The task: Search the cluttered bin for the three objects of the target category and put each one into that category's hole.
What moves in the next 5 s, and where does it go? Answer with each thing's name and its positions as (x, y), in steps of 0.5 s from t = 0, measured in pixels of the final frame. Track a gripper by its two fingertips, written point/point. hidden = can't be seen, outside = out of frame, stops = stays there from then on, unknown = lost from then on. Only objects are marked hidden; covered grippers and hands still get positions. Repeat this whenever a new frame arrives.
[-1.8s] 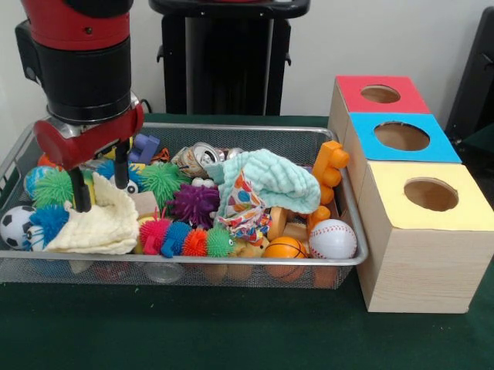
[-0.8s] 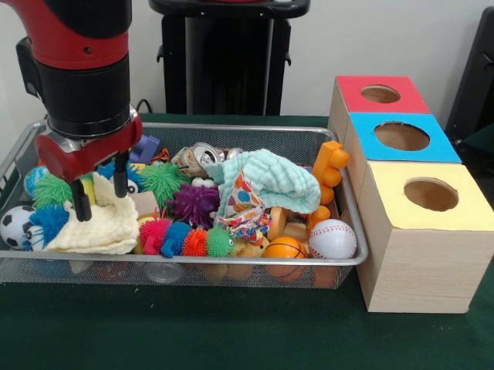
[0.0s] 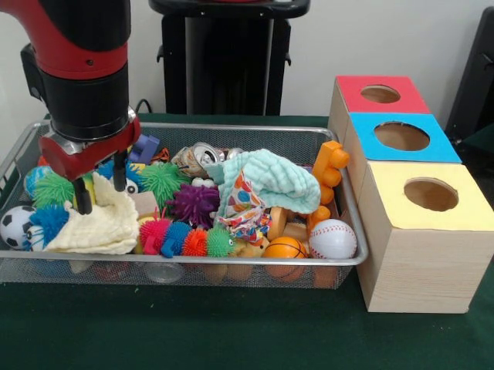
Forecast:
cream cloth: (99, 222) (99, 222) (99, 222) (99, 222) (99, 222) (101, 224) (105, 223) (110, 220) (129, 207) (174, 192) (222, 184)
mint green cloth: (264, 183) (264, 183) (264, 183) (264, 183) (264, 183) (264, 183) (264, 183) (264, 183) (267, 182) (279, 179) (294, 173)
multicolour spiky caterpillar toy: (187, 240) (187, 240) (187, 240) (187, 240) (187, 240) (189, 240) (194, 240) (199, 240) (204, 237) (218, 229) (230, 234)
colourful polka-dot wrapper: (245, 211) (245, 211) (245, 211) (245, 211) (245, 211) (245, 211) (247, 211) (250, 211) (252, 212) (259, 219) (269, 226)
gripper: (113, 195)/(89, 213) (136, 186)/(115, 204) (138, 194)/(118, 211) (131, 198)/(111, 215) (133, 197)/(114, 214) (143, 206)/(126, 223) (139, 218)/(136, 220) (143, 214)/(143, 214) (187, 185)/(187, 185) (257, 159)/(257, 159) (305, 146)/(305, 146)

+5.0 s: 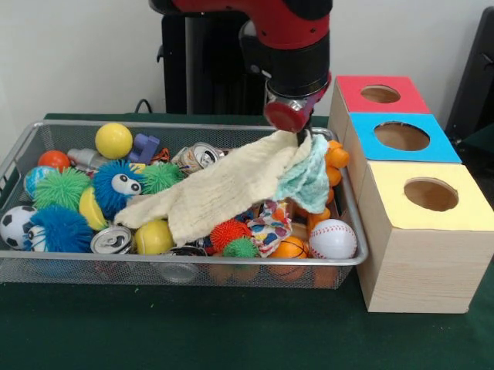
cream cloth: (222, 184) (276, 169) (285, 172) (274, 182) (265, 189) (252, 200) (246, 197) stops
mint green cloth: (294, 173) (310, 169) (313, 168) (310, 168) (306, 168) stops
colourful polka-dot wrapper: (269, 226) (270, 231) (279, 236) (279, 239) (279, 239) (280, 240) stops
orange toy brick: (330, 168) hidden hidden hidden (327, 158) stops
gripper: (305, 146)/(305, 146) (355, 127)/(355, 127) (365, 124)/(365, 124) (335, 147)/(335, 147) (313, 167)/(313, 167) (275, 192)/(275, 193) (258, 181)/(247, 199) (238, 113)/(224, 134) (214, 97)/(197, 118) (130, 138)/(106, 156) (89, 162)/(64, 179)

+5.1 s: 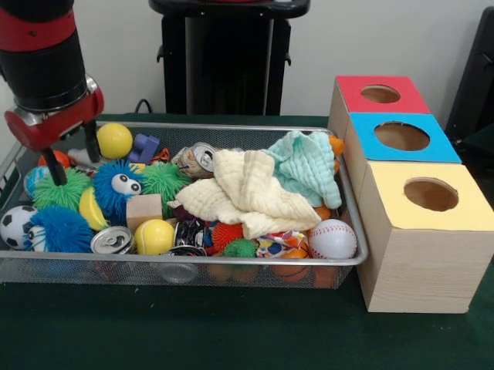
gripper: (89, 165)/(65, 183) (108, 182)/(87, 201) (113, 185)/(94, 205) (117, 183)/(99, 202) (125, 174)/(109, 194) (132, 176)/(117, 196) (140, 180)/(127, 200) (128, 178)/(115, 198) (115, 176)/(103, 196) (106, 178)/(93, 198) (111, 188)/(97, 206)

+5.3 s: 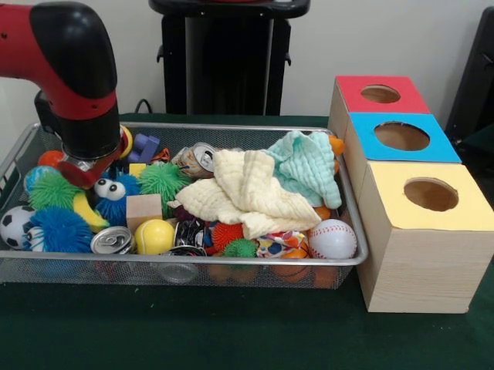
blue puffer ball with eyes: (117, 197) (119, 195) (122, 189) (127, 186) (130, 183) (137, 176) (174, 148) (208, 135) (213, 136) (193, 141) (162, 151)
green puffer ball with eyes: (164, 184) (165, 184) (166, 184) (168, 184) (170, 184) (169, 184) (167, 181) (172, 174) (174, 173) (168, 178) (161, 184)
gripper: (112, 191)/(99, 208) (118, 185)/(104, 203) (136, 173)/(123, 191) (156, 172)/(151, 179) (153, 175)/(153, 175) (154, 171)/(154, 171) (189, 135)/(189, 135) (234, 120)/(234, 120) (237, 120)/(237, 120) (224, 123)/(224, 123) (179, 137)/(179, 137)

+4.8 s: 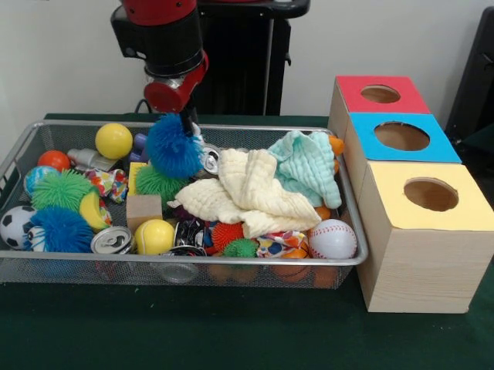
blue puffer ball with eyes: (174, 146) (147, 158) (123, 167) (104, 172) (93, 178) (109, 187) stops
gripper: (195, 132)/(195, 132) (156, 145)/(156, 145) (125, 157)/(125, 157) (108, 164)/(108, 164) (102, 158)/(91, 171) (99, 150)/(83, 167) (130, 140)/(115, 157) (189, 137)/(178, 155) (207, 134)/(199, 152) (205, 131)/(197, 150) (206, 146)/(198, 164)

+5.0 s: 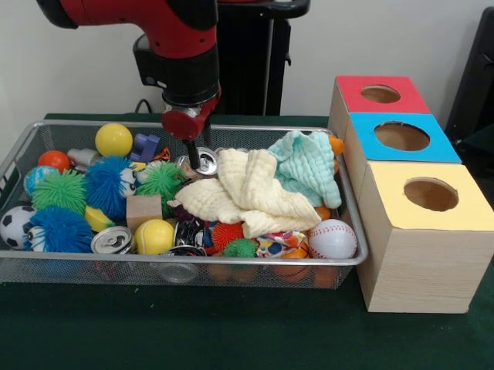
blue puffer ball with eyes: (109, 187) (109, 187) (109, 187) (108, 187) (107, 188) (107, 188) (107, 188) (110, 189) (119, 189) stops
crushed beige can: (198, 164) (197, 166) (196, 165) (177, 151) (134, 140) (103, 132) (102, 135) (100, 145) (92, 153) stops
green puffer ball with eyes: (160, 183) (160, 183) (161, 184) (160, 183) (159, 183) (160, 183) (160, 183) (163, 184) (172, 187) stops
yellow smiley ball: (113, 141) (113, 141) (113, 141) (111, 141) (81, 137) (57, 135) (52, 135) stops
purple toy brick: (144, 149) (144, 149) (144, 149) (141, 147) (110, 141) (88, 138) stops
gripper: (206, 146)/(198, 164) (218, 166)/(211, 182) (218, 175)/(211, 191) (192, 161)/(186, 177) (144, 146)/(138, 162) (111, 134)/(101, 149) (113, 142)/(103, 156) (135, 153)/(124, 168) (170, 167)/(158, 182) (171, 165)/(158, 180) (165, 151)/(151, 166)

